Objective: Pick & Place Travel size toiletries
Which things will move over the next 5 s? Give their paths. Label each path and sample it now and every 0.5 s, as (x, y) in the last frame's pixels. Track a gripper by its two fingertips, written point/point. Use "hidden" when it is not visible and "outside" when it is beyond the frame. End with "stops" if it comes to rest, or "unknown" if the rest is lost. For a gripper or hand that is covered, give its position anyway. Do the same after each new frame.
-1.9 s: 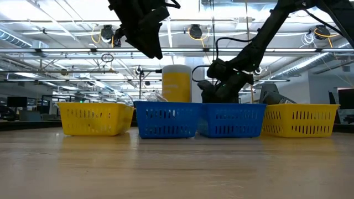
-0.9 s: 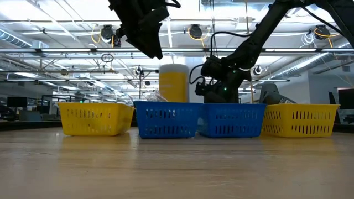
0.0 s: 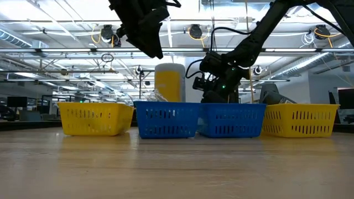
robot's left gripper: (156, 58)/(162, 58) (156, 58)/(163, 58) (156, 58)/(163, 58) (156, 58)/(163, 58) (156, 58)/(163, 58) (156, 58)/(163, 58) (156, 58)/(163, 58) (155, 61)/(160, 62) (147, 87)/(150, 87) (154, 99)/(155, 98) (154, 123)/(155, 124)
robot's right gripper: (201, 119)/(201, 120) (202, 121)/(202, 121) (201, 120)/(201, 120) (200, 119)/(200, 120) (201, 122)/(201, 123) (208, 129)/(208, 129) (206, 121)/(206, 121) (206, 112)/(205, 113) (203, 92)/(202, 94) (207, 55)/(205, 57) (209, 59)/(208, 60)

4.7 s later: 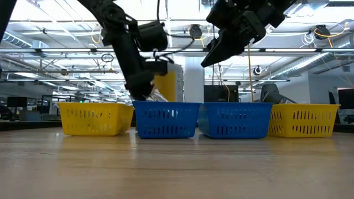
robot's left gripper: (152, 113)/(153, 113) (153, 129)/(153, 131) (152, 129)/(152, 129) (158, 115)/(158, 115) (155, 115)/(155, 115) (145, 115)/(144, 116) (156, 96)/(156, 89) (157, 107)/(158, 103) (157, 112)/(157, 106) (157, 120)/(158, 116) (154, 135)/(155, 133)
robot's right gripper: (209, 58)/(207, 60) (209, 59)/(208, 60) (210, 59)/(208, 60) (211, 60)/(209, 61) (214, 67)/(213, 68) (215, 77)/(214, 77) (210, 73)/(210, 74) stops

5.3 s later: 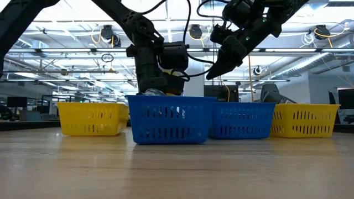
small white toiletry bottle: hidden hidden (123, 62) (104, 78) hidden hidden hidden hidden hidden hidden hidden
robot's left gripper: (154, 133)/(154, 133) (152, 116)/(152, 115) (119, 74)/(119, 73) (91, 84)/(91, 84) (101, 91)/(101, 91) (104, 90)/(104, 91) (130, 57)/(129, 54) (106, 55)/(105, 50) (93, 60)/(91, 55) (87, 58)/(85, 51) (88, 62)/(86, 53)
robot's right gripper: (211, 74)/(211, 75) (211, 74)/(211, 75) (211, 74)/(211, 75) (211, 74)/(210, 74) (212, 74)/(212, 75) (211, 73)/(211, 74) (230, 52)/(230, 54) (263, 43)/(262, 45) (273, 43)/(272, 47) (278, 51)/(276, 54) (278, 52)/(276, 55)

